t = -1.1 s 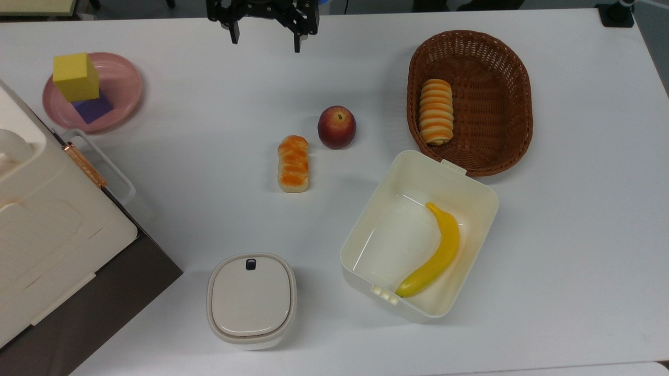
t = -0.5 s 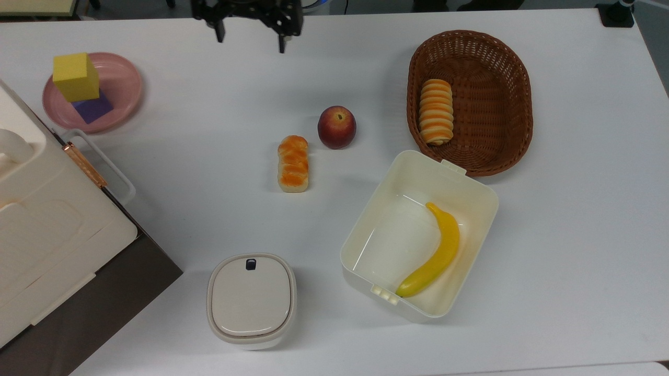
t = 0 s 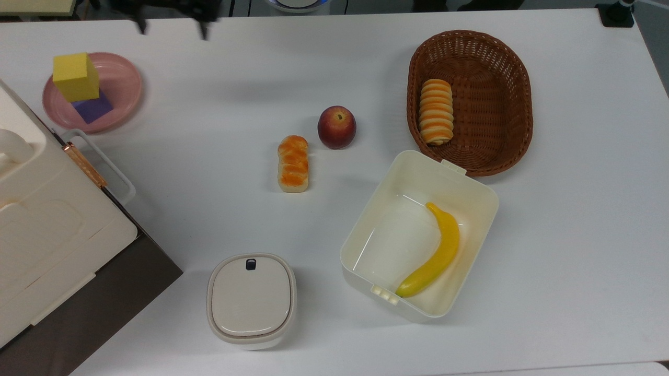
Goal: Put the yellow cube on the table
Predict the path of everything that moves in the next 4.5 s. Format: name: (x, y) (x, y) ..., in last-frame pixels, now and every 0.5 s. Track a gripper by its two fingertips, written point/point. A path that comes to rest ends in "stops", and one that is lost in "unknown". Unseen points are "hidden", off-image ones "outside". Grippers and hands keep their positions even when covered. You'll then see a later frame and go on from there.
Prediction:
yellow cube: (76, 77) (76, 77) (76, 77) (76, 77) (76, 77) (79, 79) (147, 111) (175, 160) (169, 169) (169, 169)
gripper: (150, 31)/(206, 37) (78, 12)/(131, 12) (59, 37)/(109, 38) (45, 47)/(95, 47) (59, 73)/(101, 72) (63, 73)/(93, 72) (136, 101)/(170, 101) (181, 113)/(231, 115) (246, 106)/(297, 116) (255, 51)/(311, 59)

